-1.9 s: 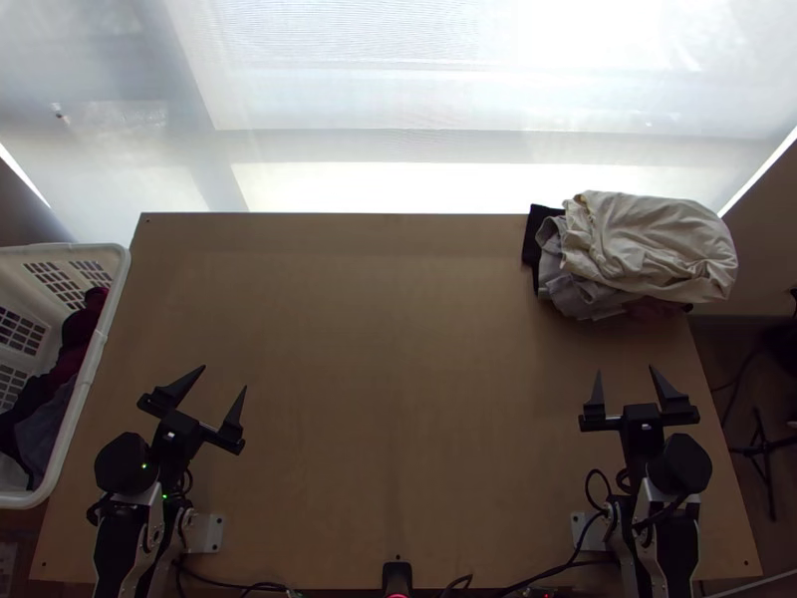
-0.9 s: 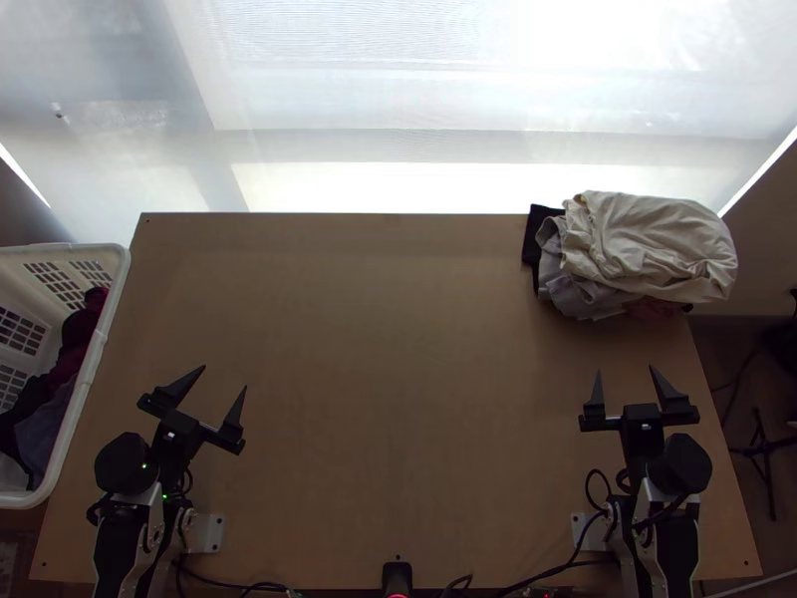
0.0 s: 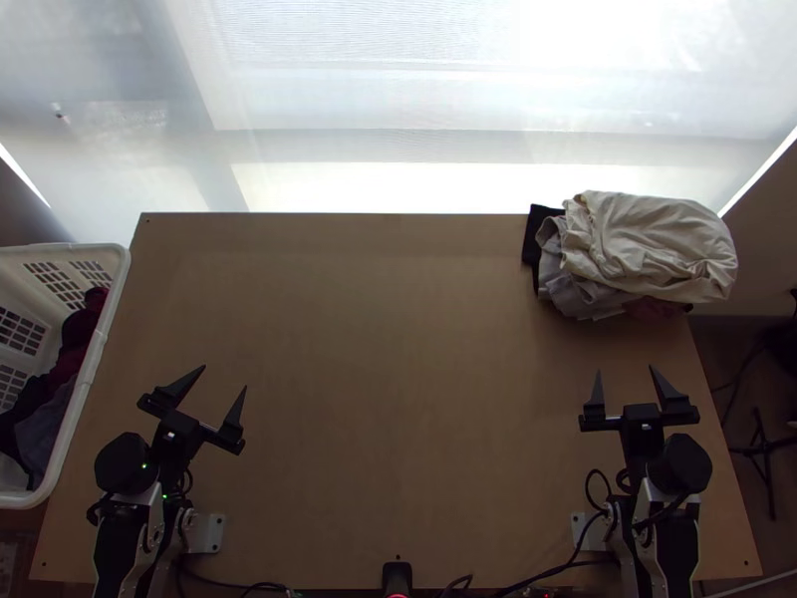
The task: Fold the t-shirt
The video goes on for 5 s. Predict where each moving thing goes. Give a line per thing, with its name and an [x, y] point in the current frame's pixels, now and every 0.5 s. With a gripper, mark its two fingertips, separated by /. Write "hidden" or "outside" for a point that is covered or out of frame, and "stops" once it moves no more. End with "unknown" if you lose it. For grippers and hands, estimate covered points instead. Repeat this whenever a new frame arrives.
robot's left gripper: [213, 371]/[254, 394] [220, 372]/[260, 398] [223, 373]/[262, 399] [223, 373]/[262, 399] [225, 374]/[264, 400] [211, 365]/[253, 390] [64, 324]/[125, 327] outside/[17, 351] [2, 393]/[35, 381] [58, 410]/[81, 400] [84, 410]/[86, 409]
robot's right gripper: [594, 371]/[649, 364] [594, 371]/[649, 364] [576, 374]/[629, 361] [526, 397]/[570, 367] [512, 408]/[553, 375] [506, 408]/[546, 374] [521, 306]/[571, 280] [505, 234]/[561, 215] [482, 234]/[536, 215] [470, 239]/[524, 218] [467, 242]/[519, 219]

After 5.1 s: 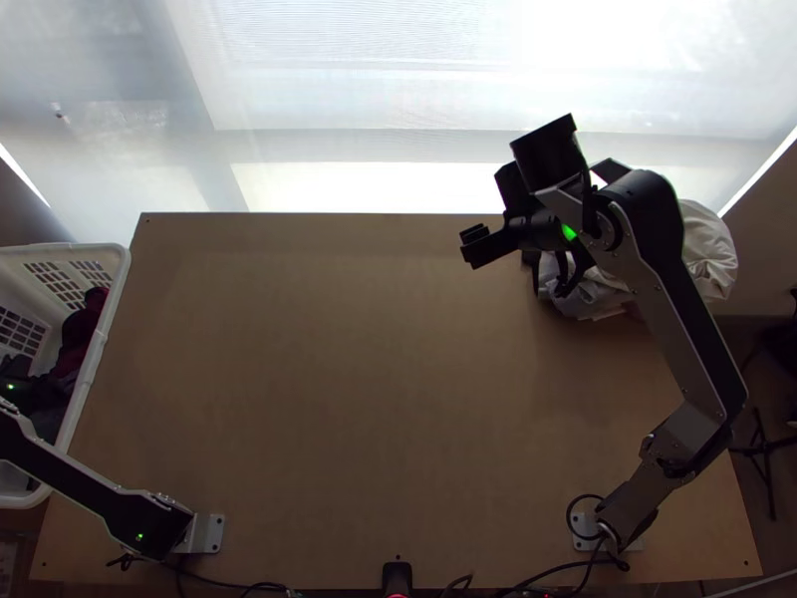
blue t-shirt: [39, 425] [34, 305] [214, 274] [392, 350] [425, 396] stops
robot's left gripper: [76, 398]/[76, 398] [9, 288]/[10, 288] [204, 231]/[205, 232] [390, 309]/[391, 311] [383, 311]/[404, 352] [296, 348]/[318, 382] [252, 340]/[280, 366] [234, 335]/[267, 356] [228, 338]/[262, 359] [222, 337]/[256, 359] [219, 337]/[253, 359]
robot's right gripper: [465, 243]/[517, 219] [477, 240]/[530, 218] [545, 259]/[600, 246] [629, 300]/[688, 304] [574, 333]/[627, 326] [474, 380]/[515, 350] [414, 441]/[442, 397] [386, 436]/[409, 391] [373, 435]/[390, 399] [377, 412]/[378, 409] [382, 424]/[395, 395]

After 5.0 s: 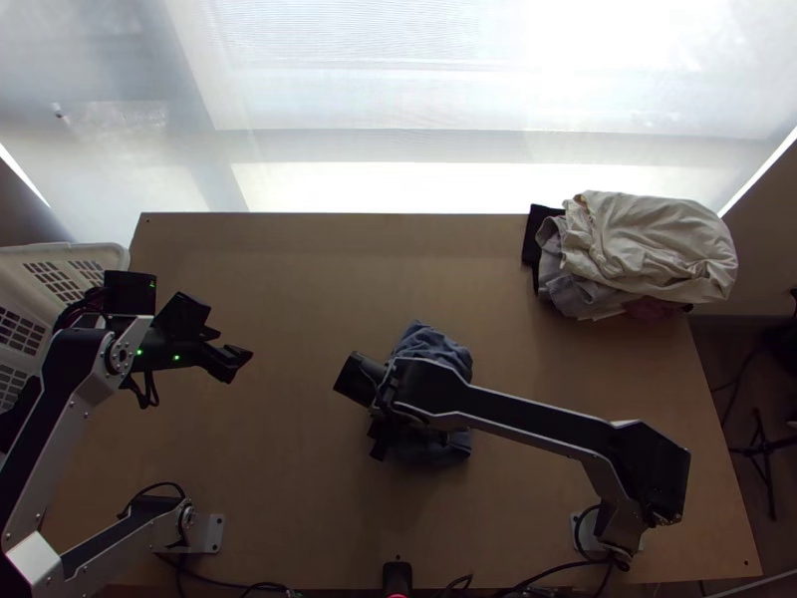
blue t-shirt: [425, 396] [425, 396] [418, 397] [427, 309] [496, 338] [524, 352] [524, 354] [522, 355] [482, 365] [420, 368] [397, 350]
robot's left gripper: [219, 337]/[253, 359] [214, 338]/[248, 360] [233, 345]/[264, 372] [282, 352]/[306, 386] [345, 356]/[362, 396] [432, 385]/[445, 428] [452, 403]/[465, 444] [446, 415]/[446, 417] [368, 369]/[368, 369] [283, 360]/[283, 360] [273, 292]/[273, 292]
robot's right gripper: [382, 424]/[395, 395] [387, 410]/[388, 408] [364, 339]/[364, 339] [495, 148]/[495, 147] [652, 208]/[652, 208] [658, 282]/[658, 282] [663, 290]/[663, 290] [661, 297]/[661, 297] [634, 336]/[634, 336] [575, 368]/[575, 368] [572, 284]/[572, 284]

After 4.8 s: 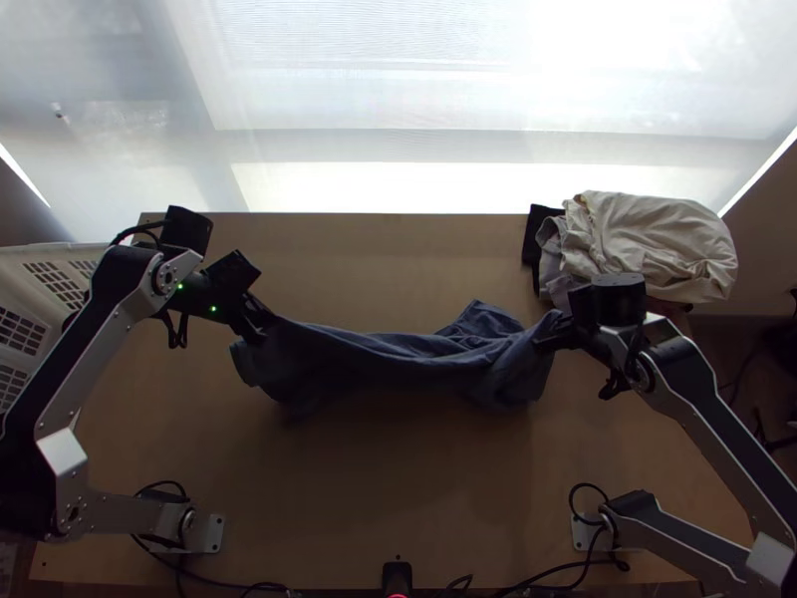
blue t-shirt: [396, 361] [399, 334] [401, 318] [401, 318] [401, 318] [401, 318] [401, 318] [401, 318] [394, 322] [376, 325] [306, 325]
robot's left gripper: [276, 323]/[276, 323] [267, 257]/[272, 260] [290, 271]/[316, 292] [280, 292]/[295, 328] [266, 284]/[280, 320] [273, 286]/[287, 321] [280, 287]/[293, 321] [291, 290]/[299, 312] [284, 294]/[284, 294] [229, 280]/[229, 280] [175, 236]/[175, 236]
robot's right gripper: [561, 315]/[561, 315] [593, 247]/[596, 247] [537, 288]/[581, 278] [523, 303]/[568, 289] [511, 319]/[555, 302] [495, 320]/[536, 303] [493, 317]/[533, 301] [496, 316]/[536, 300] [499, 322]/[540, 305] [504, 326]/[547, 308] [487, 343]/[528, 321]

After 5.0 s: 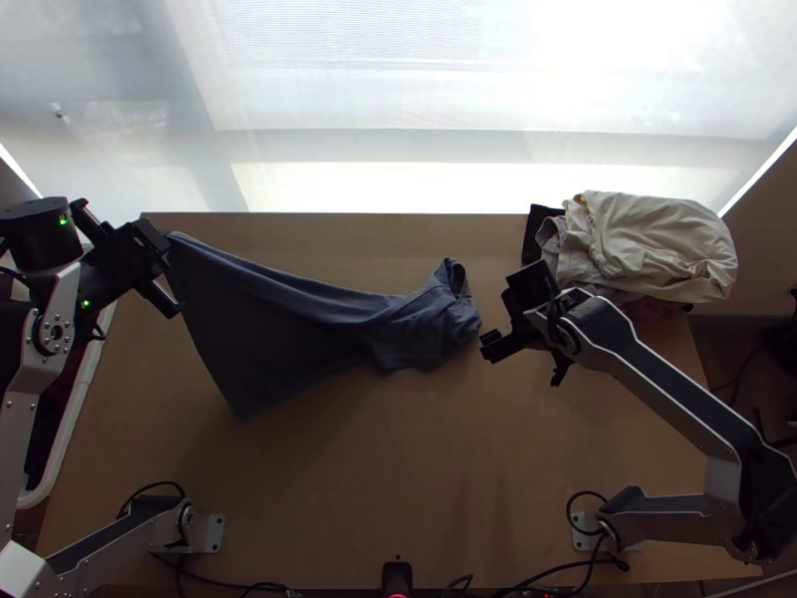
blue t-shirt: [306, 325] [295, 323] [295, 324] [295, 324] [295, 324] [316, 325] [350, 328] [385, 330] [385, 361] [373, 361] [370, 343]
robot's left gripper: [175, 236]/[175, 236] [164, 239]/[164, 239] [162, 246]/[162, 246] [163, 248]/[163, 248] [163, 246]/[163, 246] [145, 232]/[145, 232] [115, 219]/[115, 219] [151, 248]/[151, 249] [129, 292]/[129, 292] [199, 240]/[199, 240] [236, 238]/[236, 238]
robot's right gripper: [487, 343]/[528, 321] [439, 326]/[475, 302] [417, 294]/[452, 273] [414, 299]/[443, 281] [421, 295]/[425, 292] [432, 265]/[433, 265] [511, 239]/[511, 239] [617, 290]/[618, 290] [660, 324]/[660, 324] [521, 234]/[522, 234] [479, 213]/[479, 213]

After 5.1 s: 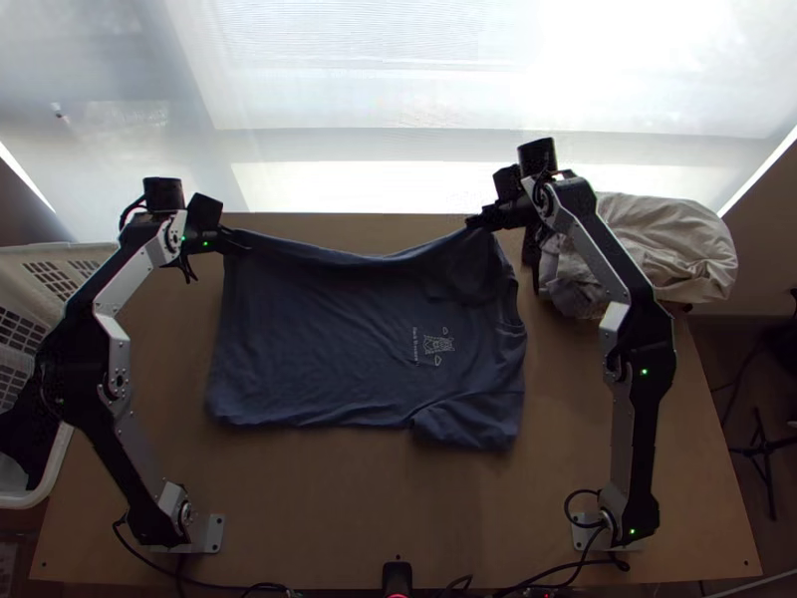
blue t-shirt: [371, 340] [370, 348] [370, 355] stops
robot's left gripper: [238, 238]/[238, 238] [249, 273]/[249, 273] [245, 297]/[245, 297] [239, 309]/[239, 309] [249, 319]/[253, 322] [226, 303]/[251, 325] [243, 356]/[256, 397] [252, 405]/[251, 451] [240, 395]/[239, 440] [240, 399]/[239, 439] [236, 409]/[236, 411]
robot's right gripper: [478, 220]/[478, 219] [484, 269]/[484, 269] [495, 308]/[496, 308] [488, 326]/[488, 326] [475, 335]/[478, 334] [466, 351]/[497, 332] [474, 405]/[502, 373] [476, 454]/[496, 413] [475, 456]/[493, 413] [479, 450]/[495, 411] [481, 430]/[488, 414]

